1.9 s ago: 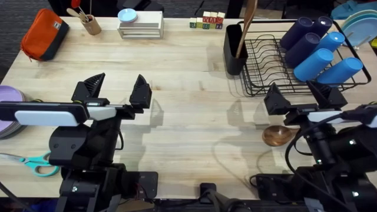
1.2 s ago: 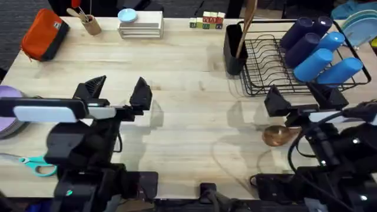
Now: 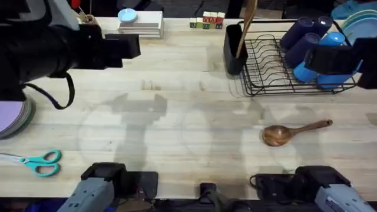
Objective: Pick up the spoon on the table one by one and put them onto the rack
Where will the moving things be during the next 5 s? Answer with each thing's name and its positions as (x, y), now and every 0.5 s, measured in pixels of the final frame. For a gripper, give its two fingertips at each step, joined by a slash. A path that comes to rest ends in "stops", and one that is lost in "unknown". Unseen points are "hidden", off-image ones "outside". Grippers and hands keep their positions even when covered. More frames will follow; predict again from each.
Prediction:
robot's right gripper: (311, 50)/(354, 51) (304, 77)/(346, 71) (309, 100)/(352, 90) (324, 118)/(362, 102) (338, 132)/(359, 105) (341, 134)/(353, 102) (326, 129)/(333, 98) (309, 136)/(314, 109) (301, 137)/(306, 111) (296, 140)/(298, 115) (296, 133)/(297, 120)

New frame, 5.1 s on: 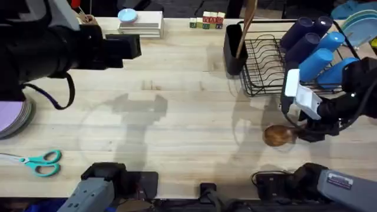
wooden spoon: (294, 132) (293, 125) (289, 124) (275, 117) (264, 106) (254, 95) (252, 58) (250, 21) (246, 15) (242, 15) (239, 19)
robot's right gripper: (296, 132)/(297, 121) (297, 127)/(297, 126) (295, 126)/(295, 126) (281, 117)/(281, 117) (269, 112)/(269, 112) (258, 102)/(258, 102) (256, 57)/(256, 56) (250, 20)/(250, 20) (245, 3)/(245, 2) (239, 11)/(239, 11) (236, 22)/(236, 22)

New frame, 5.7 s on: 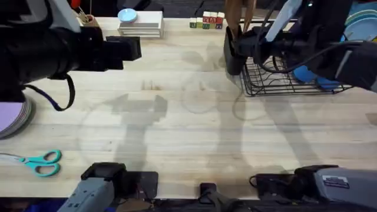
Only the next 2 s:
wooden spoon: (234, 25) (229, 27) stops
robot's right gripper: (234, 39)/(234, 39) (231, 41)/(237, 35) (225, 43)/(244, 25) (235, 30)/(259, 11) (279, 32)/(319, 21)

